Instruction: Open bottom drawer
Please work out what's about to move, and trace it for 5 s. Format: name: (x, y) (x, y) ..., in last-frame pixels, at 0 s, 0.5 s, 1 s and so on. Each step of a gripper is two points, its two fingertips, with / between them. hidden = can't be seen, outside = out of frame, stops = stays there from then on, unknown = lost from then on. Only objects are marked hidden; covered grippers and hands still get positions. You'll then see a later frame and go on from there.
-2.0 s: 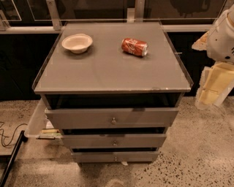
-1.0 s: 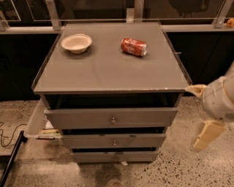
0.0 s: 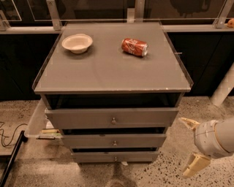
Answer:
robot gripper with yellow fingers: (179, 119)/(184, 176) (170, 127)/(174, 179) (161, 136)/(163, 182) (156, 141)/(158, 185) (154, 143)/(155, 184) (150, 142)/(154, 181) (146, 142)/(151, 179) (144, 142)/(150, 179) (145, 145)/(146, 183) (147, 147)/(145, 184) (147, 148)/(143, 184)

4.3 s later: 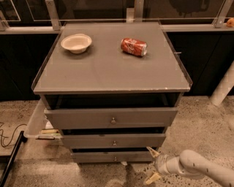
robot gripper with yellow fingers: (147, 147)/(145, 184) (147, 148)/(143, 184) (146, 148)/(144, 183) (143, 148)/(144, 181) (141, 148)/(145, 179) (141, 149)/(145, 180) (140, 150)/(143, 182) (139, 149)/(142, 181) (139, 148)/(141, 179) (140, 148)/(140, 176) (140, 148)/(139, 172)

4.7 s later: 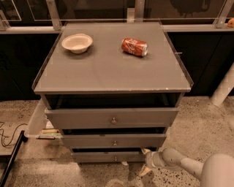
gray drawer with metal knob: (115, 156) (115, 156) (115, 156) (115, 156) (115, 157) (115, 159) (115, 160) (115, 159) (115, 160) (114, 162) (114, 163)
robot gripper with yellow fingers: (140, 148)/(140, 176) (140, 148)/(138, 171) (140, 149)/(136, 166) (140, 150)/(135, 163) (138, 152)/(136, 163) (137, 154)/(136, 165) (138, 156)/(137, 166) (138, 155)/(137, 165) (139, 157)/(137, 167) (140, 159)/(138, 170) (141, 161)/(139, 172)

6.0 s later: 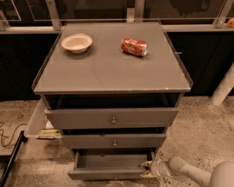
gray drawer with metal knob: (115, 164) (115, 165) (114, 165) (114, 166) (115, 167) (115, 168) (114, 170) (114, 171) (114, 171) (114, 172) (115, 173)
robot gripper with yellow fingers: (142, 164)/(140, 175) (144, 164)/(142, 178) (145, 163)/(143, 181) (147, 164)/(144, 183) (148, 168)/(147, 182) (149, 172)/(148, 182) (150, 174)/(149, 185) (150, 175)/(149, 186) (149, 176)/(149, 186) (149, 177)/(149, 186) (149, 180)/(150, 186)

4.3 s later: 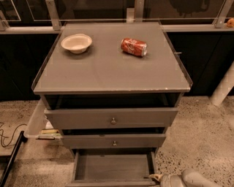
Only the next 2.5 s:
robot gripper with yellow fingers: (149, 176)/(149, 186) (149, 179)/(149, 186) (150, 181)/(150, 186) stops

